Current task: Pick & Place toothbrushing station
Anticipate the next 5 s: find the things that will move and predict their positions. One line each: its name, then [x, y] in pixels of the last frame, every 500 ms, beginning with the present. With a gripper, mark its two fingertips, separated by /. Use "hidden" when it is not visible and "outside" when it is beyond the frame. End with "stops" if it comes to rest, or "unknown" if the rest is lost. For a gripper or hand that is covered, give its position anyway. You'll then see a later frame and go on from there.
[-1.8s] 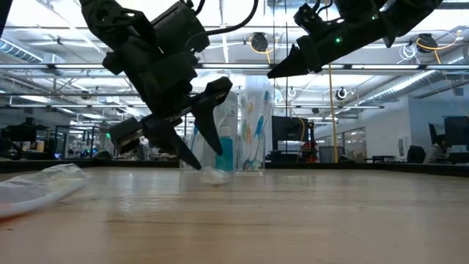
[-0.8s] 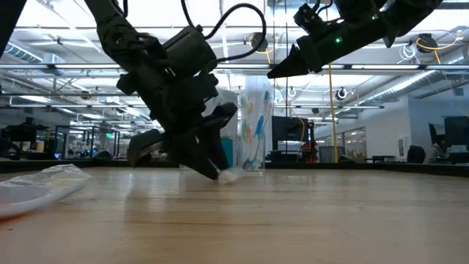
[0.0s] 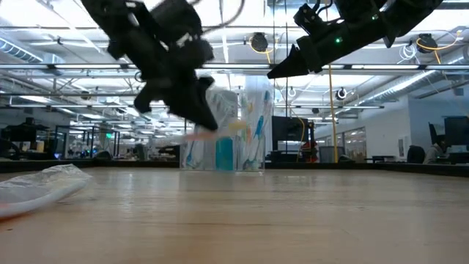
wrapped orange toothbrush with yellow head: [207, 135] [206, 96] [206, 89] [206, 115] [202, 115] [193, 117] [193, 129] [193, 130] [193, 130] [195, 129] [202, 131]
robot's left gripper: [215, 134]/[215, 134] [221, 36]/[221, 36] [214, 76]/[214, 76] [217, 91]/[217, 91] [212, 102]/[213, 101] [195, 98]/[196, 98] [197, 111]/[198, 111] [196, 111]/[198, 111] [193, 115]/[199, 116] [185, 98]/[194, 99] [191, 78]/[192, 74]

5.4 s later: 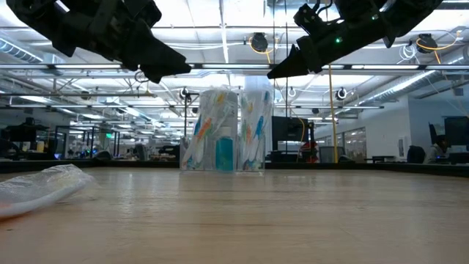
robot's left gripper: [191, 68]/[185, 61] [191, 68]/[185, 61] [189, 68]/[182, 60] [190, 71]/[185, 64] [191, 73]/[187, 66] [191, 73]/[187, 67] [191, 73]/[187, 67] [191, 73]/[187, 67] [187, 83]/[182, 78] [183, 89]/[177, 87] [183, 90]/[176, 89]
robot's right gripper: [269, 75]/[272, 75] [269, 75]/[272, 75] [267, 69]/[270, 78] [309, 17]/[303, 41] [356, 7]/[343, 29] [389, 74]/[396, 92] [376, 36]/[395, 64] [438, 2]/[423, 47] [347, 40]/[355, 72] [374, 83]/[386, 111] outside

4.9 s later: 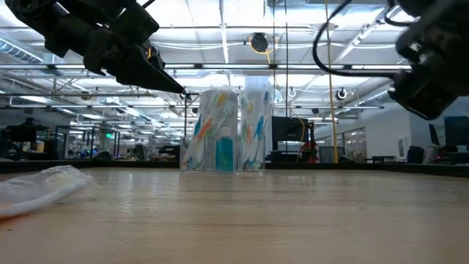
small blue mouthwash bottle: hidden hidden hidden hidden [335, 144] [258, 100] [229, 102] [225, 108] stops
robot's left gripper: [183, 90]/[176, 88] [182, 91]/[176, 89] [181, 94]/[174, 92] [181, 94]/[174, 92] [181, 94]/[174, 92] [182, 92]/[176, 90] [188, 81]/[183, 77] [186, 84]/[181, 80] stops
robot's right gripper: outside outside outside outside [282, 119]/[286, 130] [240, 74]/[243, 77] [223, 88]/[227, 89] [226, 100]/[230, 101] [225, 89]/[229, 90] [224, 90]/[228, 92] [226, 98]/[231, 100]

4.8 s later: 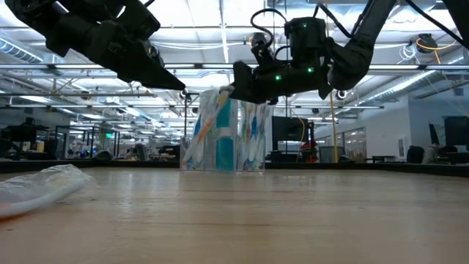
small blue mouthwash bottle: [224, 108] [228, 109] [228, 109] [232, 111] [233, 115] [230, 119] [230, 137] [231, 149] stops
robot's left gripper: [184, 87]/[179, 83] [185, 87]/[179, 83] [185, 87]/[179, 83] [184, 87]/[179, 83] [185, 87]/[179, 83] [184, 87]/[179, 83] [184, 87]/[179, 84] [184, 87]/[179, 84] [169, 102]/[159, 98] [129, 98]/[101, 94] [122, 129]/[80, 123]
robot's right gripper: [223, 91]/[227, 93] [227, 97]/[231, 98] [228, 98]/[232, 100] [233, 97]/[237, 97] [232, 98]/[235, 96] [227, 107]/[229, 105] [226, 108]/[230, 107] [223, 96]/[229, 96] [222, 99]/[228, 98] [227, 83]/[232, 81] [230, 65]/[233, 64]

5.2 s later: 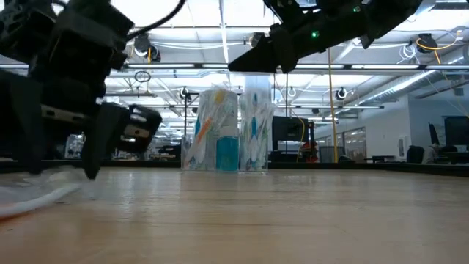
wrapped orange and white toothbrush: [29, 197] [29, 200] [144, 193] [259, 121] [260, 108] [269, 112] [267, 112] [267, 113] [268, 115] [266, 87] [255, 64]
robot's left gripper: [96, 166]/[46, 161] [100, 195]/[50, 192] [117, 191]/[108, 191] [199, 113]/[197, 115] [217, 80]/[216, 82] [229, 80]/[228, 83] [229, 80]/[227, 84] [229, 79]/[228, 83] [230, 75]/[228, 85] [235, 50]/[234, 67] [235, 36]/[237, 52]
robot's right gripper: [230, 67]/[233, 65] [230, 68]/[233, 64] [230, 68]/[233, 64] [235, 80]/[237, 81] [246, 76]/[245, 86] [241, 89]/[237, 99] [239, 91]/[238, 95] [239, 93]/[238, 94] [241, 100]/[241, 101] [248, 84]/[247, 85] [251, 32]/[251, 32]

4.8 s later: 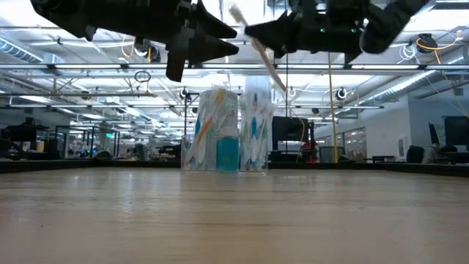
wrapped orange toothbrush with yellow head: [202, 130] [202, 130] [204, 130] [226, 130] [232, 130] stops
small blue mouthwash bottle: [231, 149] [231, 149] [232, 149] [251, 149] [259, 149] stops
wrapped orange and white toothbrush: [259, 49] [249, 87] [251, 118] [271, 127] [277, 129] stops
clear plastic organizer with toiletries: [225, 148] [225, 148] [226, 148] [245, 148] [251, 148] stops
robot's left gripper: [236, 33]/[238, 48] [235, 38]/[236, 54] [235, 40]/[236, 56] [235, 40]/[236, 56] [235, 40]/[236, 56] [235, 40]/[236, 56] [235, 40]/[235, 57] [205, 27]/[204, 32] [138, 33]/[130, 30] [106, 33]/[87, 29] [101, 42]/[80, 39]
robot's right gripper: [245, 35]/[244, 35] [241, 58]/[241, 58] [239, 92]/[239, 92] [259, 104]/[260, 104] [269, 106]/[270, 107] [267, 114]/[269, 114] [264, 111]/[272, 108] [286, 76]/[292, 71] [325, 47]/[325, 47] [366, 51]/[366, 51] [368, 62]/[368, 62]

